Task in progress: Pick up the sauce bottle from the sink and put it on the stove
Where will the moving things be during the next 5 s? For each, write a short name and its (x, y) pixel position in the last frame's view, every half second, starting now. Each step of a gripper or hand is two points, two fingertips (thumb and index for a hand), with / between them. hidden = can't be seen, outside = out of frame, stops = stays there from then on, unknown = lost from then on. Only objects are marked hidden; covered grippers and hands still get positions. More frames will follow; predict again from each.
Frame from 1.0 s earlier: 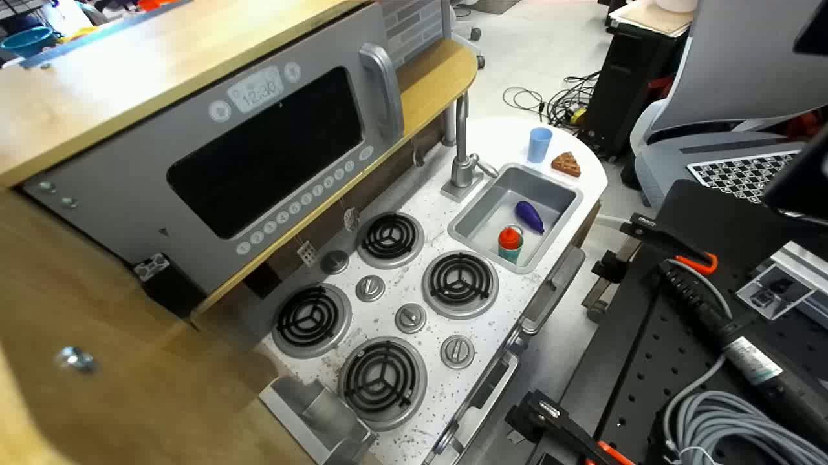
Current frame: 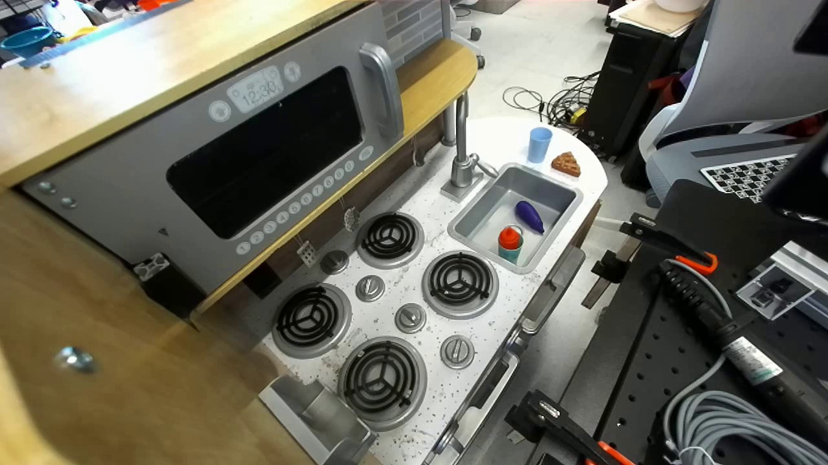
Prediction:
gripper: (820, 44)/(796, 184) (823, 45)/(800, 185) outside/(806, 188) (732, 69)/(690, 140) (683, 92)/(643, 145) (617, 116)/(580, 158) (572, 144)/(541, 184) (547, 172)/(519, 211) (535, 191)/(511, 229) (531, 200)/(508, 237) (529, 204)/(506, 241)

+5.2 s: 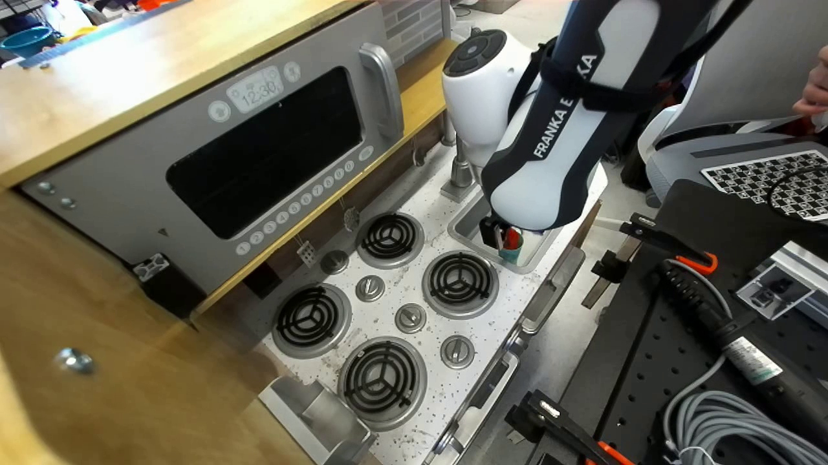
red sauce bottle: (510, 243) (511, 242) (515, 237) (513, 222) (494, 199) (491, 211) (494, 235) (495, 247) (489, 250) (483, 252) (477, 253)
teal cup: (510, 247) (510, 247) (514, 243) (519, 236) (518, 230) stops
human hand: (820, 54)/(796, 107) (823, 62)/(803, 102) (825, 78)/(814, 98) outside outside outside outside outside outside outside outside
gripper: (528, 206)/(505, 243) (522, 215)/(508, 239) (517, 222)/(515, 227) (516, 209)/(514, 213) (501, 178)/(498, 183) (493, 177)/(490, 181) (506, 211)/(504, 215) (506, 227)/(504, 232) (495, 232)/(494, 237) (486, 232)/(485, 237) (490, 221)/(483, 241)

